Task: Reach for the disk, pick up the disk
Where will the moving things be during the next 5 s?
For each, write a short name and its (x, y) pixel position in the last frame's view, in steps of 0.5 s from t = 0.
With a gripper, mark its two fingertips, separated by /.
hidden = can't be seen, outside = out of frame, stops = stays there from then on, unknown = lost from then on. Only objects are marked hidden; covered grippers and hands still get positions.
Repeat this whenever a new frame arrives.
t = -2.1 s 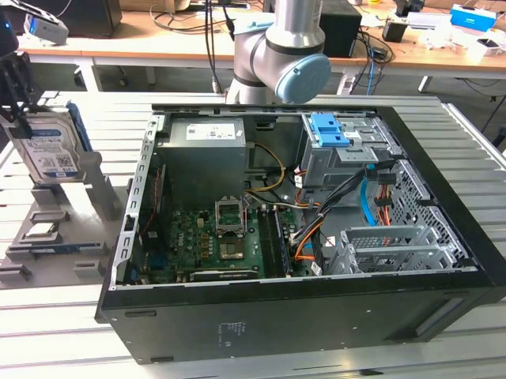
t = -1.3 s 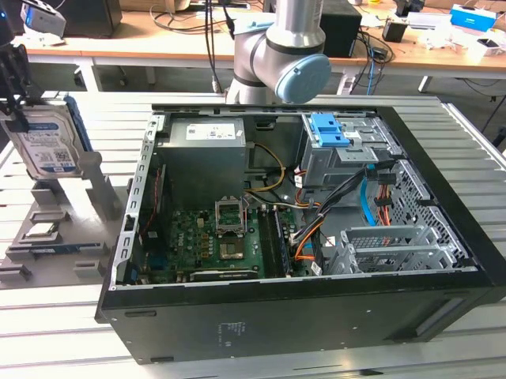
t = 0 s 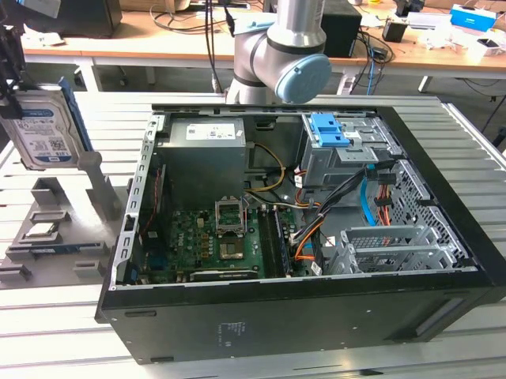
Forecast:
hard disk in blue caddy: (44, 128) (43, 123) (41, 118) (39, 112) (37, 107) (36, 102) (34, 97) (30, 88) (26, 79) (22, 71) (19, 64)
gripper: (17, 109)/(9, 120) (15, 104)/(7, 115) (12, 98)/(4, 108) (9, 92)/(1, 102) (7, 87)/outside (4, 81)/outside (1, 76)/outside outside outside outside outside

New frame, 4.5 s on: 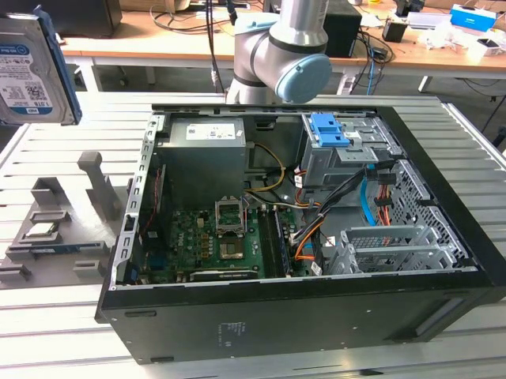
hard disk in blue caddy: (22, 71) (19, 64) (20, 58) (25, 54) (30, 51) (36, 48) (41, 44) (62, 45) (83, 45) (103, 46) (121, 46)
gripper: outside outside outside outside outside outside (3, 19)/outside (22, 19)/(12, 28) (51, 20)/(43, 28) (68, 21)/(61, 29) (87, 21)/(81, 29)

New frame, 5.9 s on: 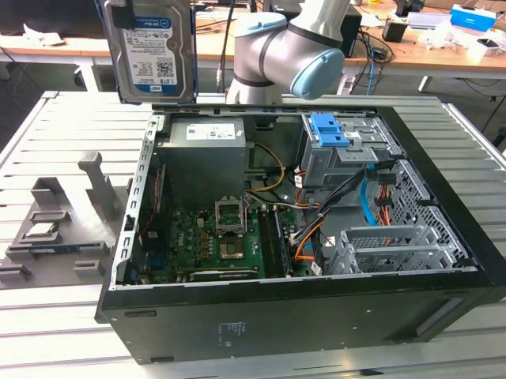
hard disk in blue caddy: (153, 47) (175, 48) (197, 49) (220, 49) (242, 50) (243, 51) (244, 54) (245, 60) (247, 68) (248, 77) (250, 87)
gripper: (125, 22)/(121, 30) (149, 23)/(146, 31) (176, 24)/(175, 31) (199, 24)/(199, 32) (217, 24)/(218, 32) (217, 25)/(218, 33) (217, 29)/(218, 38) (218, 36)/(218, 45) (218, 43)/(219, 53) (218, 53)/(219, 64) (218, 62)/(219, 74)

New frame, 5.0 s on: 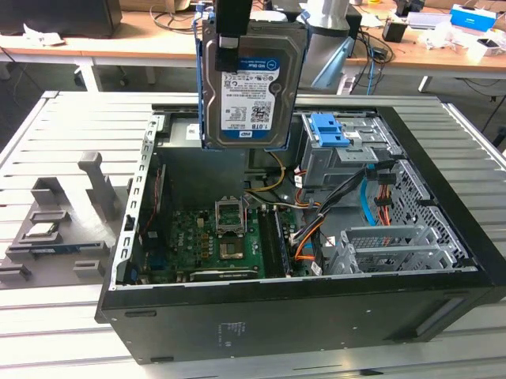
hard disk in blue caddy: (250, 87) (252, 98) (254, 110) (256, 121) (258, 135) (260, 148) (262, 158) (264, 169) (266, 181) (268, 192) (270, 203)
gripper: (218, 62)/(219, 74) (218, 74)/(219, 87) (218, 83)/(220, 98) (219, 94)/(220, 110) (219, 104)/(220, 122) (219, 118)/(221, 138) (219, 129)/(221, 150) (220, 139)/(221, 162) (220, 152)/(222, 177) (220, 162)/(222, 190) (220, 171)/(222, 200)

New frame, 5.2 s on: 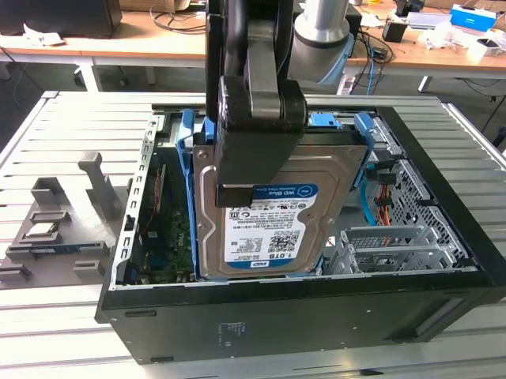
hard disk in blue caddy: (270, 208) (273, 219) (274, 224) (274, 225) (278, 225) (286, 225) (298, 224) (322, 215) (342, 202) (354, 189) (363, 182)
gripper: (220, 175)/(222, 204) (221, 184)/(222, 216) (221, 190)/(223, 223) (221, 190)/(223, 223) (223, 190)/(226, 223) (230, 190)/(232, 223) (246, 190)/(250, 222) (275, 187)/(282, 218) (294, 172)/(302, 201) (307, 160)/(316, 187) (320, 152)/(330, 178)

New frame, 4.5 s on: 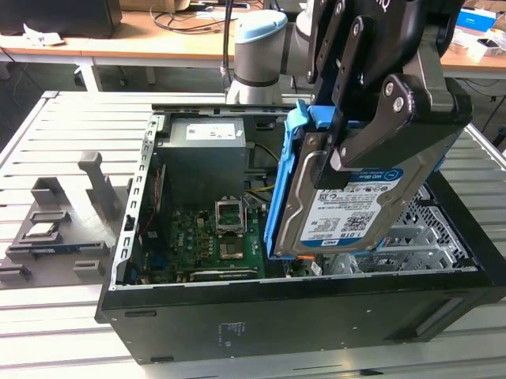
hard disk in blue caddy: (354, 189) (363, 182) (376, 181) (391, 184) (399, 184) (407, 185) (415, 185) (421, 187) (427, 189) (432, 190) (437, 192)
gripper: (307, 160)/(316, 187) (320, 152)/(330, 178) (335, 152)/(346, 178) (344, 157)/(355, 182) (363, 157)/(375, 181) (371, 158)/(383, 182) (378, 159)/(391, 183) (392, 162)/(406, 186) (397, 164)/(410, 188) (400, 167)/(414, 190) (405, 169)/(419, 192)

